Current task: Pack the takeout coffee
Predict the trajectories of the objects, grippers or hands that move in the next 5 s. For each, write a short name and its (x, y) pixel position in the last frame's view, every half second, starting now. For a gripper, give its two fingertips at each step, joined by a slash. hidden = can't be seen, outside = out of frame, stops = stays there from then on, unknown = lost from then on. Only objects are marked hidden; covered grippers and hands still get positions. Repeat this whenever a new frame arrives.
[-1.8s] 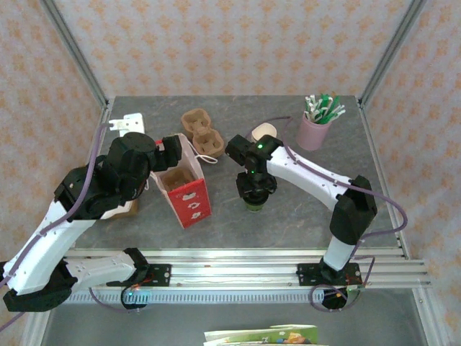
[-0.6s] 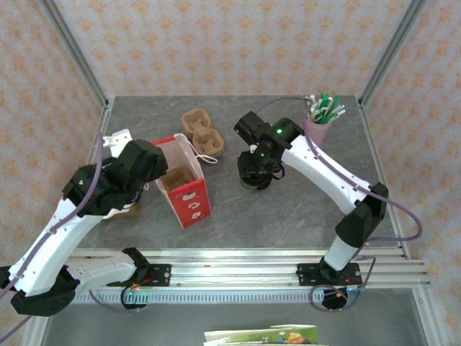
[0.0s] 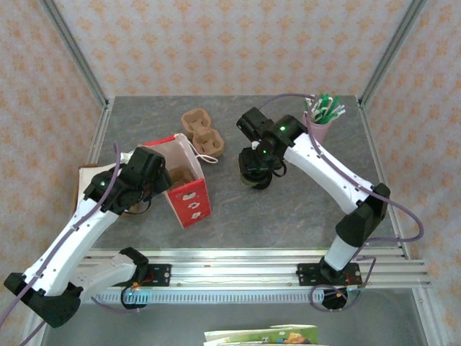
green coffee cup with black lid: (252, 175) (250, 167) (249, 161) (252, 150) (249, 146) (245, 143) (240, 143) (238, 143) (232, 141) (227, 138) (211, 142)
red paper bag: (180, 180) (183, 180) (191, 182) (202, 188) (198, 185) stops
brown pulp cup carrier: (180, 185) (182, 184) (192, 186) (202, 190) (201, 189) stops
robot's left gripper: (147, 185)/(163, 177) (157, 177)/(166, 174) (170, 184)/(178, 182) (179, 190)/(196, 186) (159, 152)/(187, 145) (152, 154)/(180, 148) (151, 156)/(180, 150) (149, 158)/(177, 152) (152, 164)/(179, 159) (152, 169)/(179, 164) (143, 167)/(170, 160)
robot's right gripper: (247, 168)/(265, 166) (246, 160)/(263, 158) (244, 155)/(262, 154) (249, 143)/(267, 143) (245, 140)/(262, 140) (242, 136)/(260, 138) (239, 135)/(256, 138) (237, 136)/(254, 140) (240, 131)/(257, 135) (232, 130)/(250, 134) (214, 134)/(231, 138)

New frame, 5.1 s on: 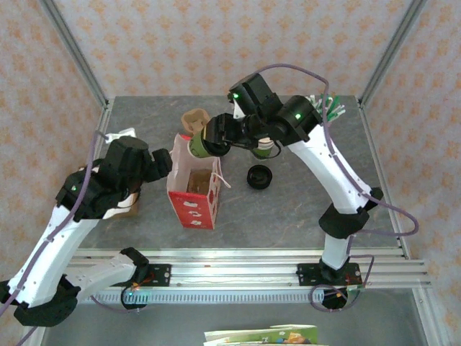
green coffee cup with black lid: (207, 143) (200, 154) (200, 158) (202, 164) (204, 171) (205, 176) (208, 177) (212, 180) stops
red paper bag: (194, 183) (194, 183) (194, 183) (198, 183) (203, 183) (205, 184) (210, 184) (214, 188) stops
brown pulp cup carrier: (199, 187) (199, 187) (199, 187) (201, 187) (203, 187) (205, 187) (208, 187) hidden hidden hidden hidden
robot's left gripper: (136, 164)/(164, 156) (131, 165)/(159, 156) (131, 173)/(158, 164) (133, 177)/(160, 169) (137, 183)/(163, 175) (142, 185)/(167, 178) (143, 185)/(169, 178) (145, 184)/(171, 176) (133, 173)/(162, 162) stops
robot's right gripper: (210, 137)/(227, 140) (198, 149)/(217, 150) (198, 152)/(217, 152) (195, 162)/(213, 159) (199, 168)/(216, 164) (197, 174)/(214, 170) (199, 176)/(215, 171) (202, 182)/(217, 177) stops

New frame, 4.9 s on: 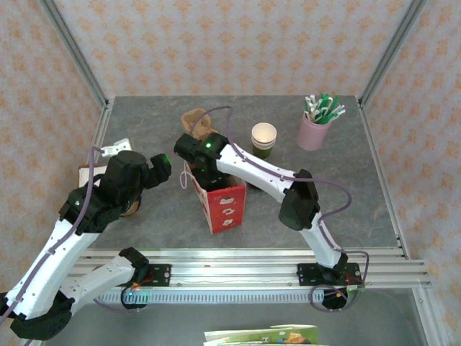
red paper bag: (218, 187) (217, 187) (214, 187) (210, 187) stops
robot's left gripper: (133, 171)/(161, 160) (132, 171)/(161, 160) (132, 171)/(160, 160) (132, 171)/(161, 160) (132, 172)/(161, 160) (132, 172)/(161, 160) (132, 172)/(161, 160) (133, 172)/(161, 160) (134, 168)/(162, 155) (129, 128)/(159, 115) (162, 89)/(195, 81)
robot's right gripper: (206, 183)/(220, 175) (203, 184)/(221, 174) (200, 186)/(222, 173) (197, 186)/(221, 172) (196, 187)/(219, 173) (194, 184)/(219, 170) (194, 183)/(218, 168) (188, 174)/(214, 160) (183, 159)/(211, 146) (212, 106)/(245, 103) (250, 90)/(281, 94)

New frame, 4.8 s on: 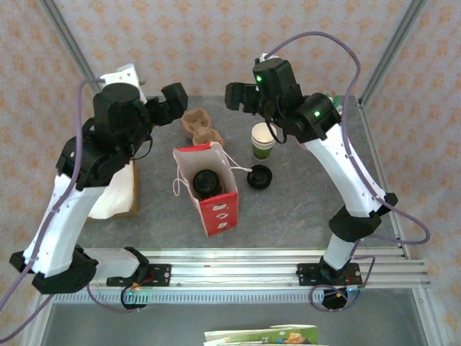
robot's left gripper: (145, 99)/(177, 88) (202, 78)/(236, 77) (242, 87)/(272, 95) (249, 91)/(277, 99) (255, 96)/(282, 104) stops
robot's right gripper: (233, 92)/(265, 94) (290, 80)/(318, 89) (307, 86)/(327, 92) (306, 90)/(320, 95) (318, 92)/(327, 97) (313, 100)/(320, 103) (314, 102)/(318, 104) (316, 103)/(316, 103) (317, 99)/(320, 101) (319, 97)/(320, 97) (320, 95)/(320, 95)

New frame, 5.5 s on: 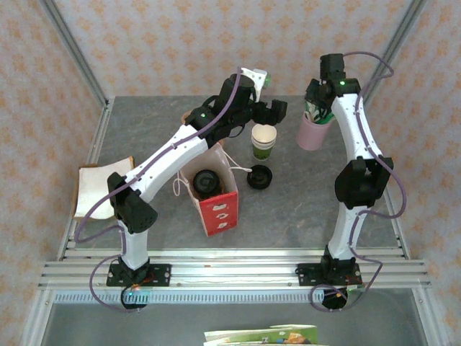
white wrapped straw: (313, 118) (313, 118) (313, 118) (313, 118) (316, 113) (320, 101) (303, 91) (287, 81) (258, 92) (238, 112) (237, 115)
robot's left gripper: (254, 96)/(281, 104) (254, 97)/(281, 104) (254, 96)/(281, 103) (254, 97)/(281, 104) (255, 94)/(283, 101) (248, 86)/(278, 96) (211, 76)/(244, 90) (195, 92)/(225, 121) (227, 94)/(250, 129) (234, 92)/(252, 121) (236, 102)/(248, 123)
robot's right gripper: (312, 96)/(319, 99) (314, 98)/(319, 100) (315, 101)/(318, 102) (317, 101)/(317, 101) (323, 88)/(324, 88) (333, 71)/(333, 71) (338, 55)/(338, 55) (316, 56)/(316, 56) (283, 70)/(283, 70) (256, 92)/(256, 92) (254, 93)/(254, 93)

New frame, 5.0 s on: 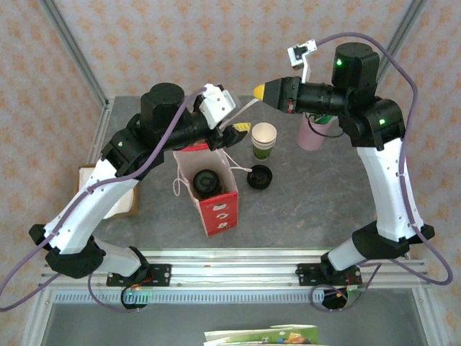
white wrapped straw: (237, 115) (232, 122) (231, 124) (223, 129) (212, 168) (194, 192) stops
robot's left gripper: (236, 102)/(248, 123) (237, 103)/(245, 115) (243, 108)/(247, 114) (237, 114)/(239, 117) (217, 131)/(221, 135) (204, 123)/(210, 125) (163, 95)/(188, 100) (158, 89)/(194, 89) (124, 99)/(157, 82) (91, 122)/(118, 100) (87, 170)/(108, 149)
robot's right gripper: (254, 93)/(254, 93) (249, 100)/(249, 100) (247, 101)/(248, 101) (246, 99)/(250, 100) (253, 82)/(261, 85) (252, 84)/(259, 87) (253, 89)/(262, 91) (258, 95)/(270, 97) (254, 102)/(270, 102) (213, 123)/(231, 115) (201, 135)/(220, 125)

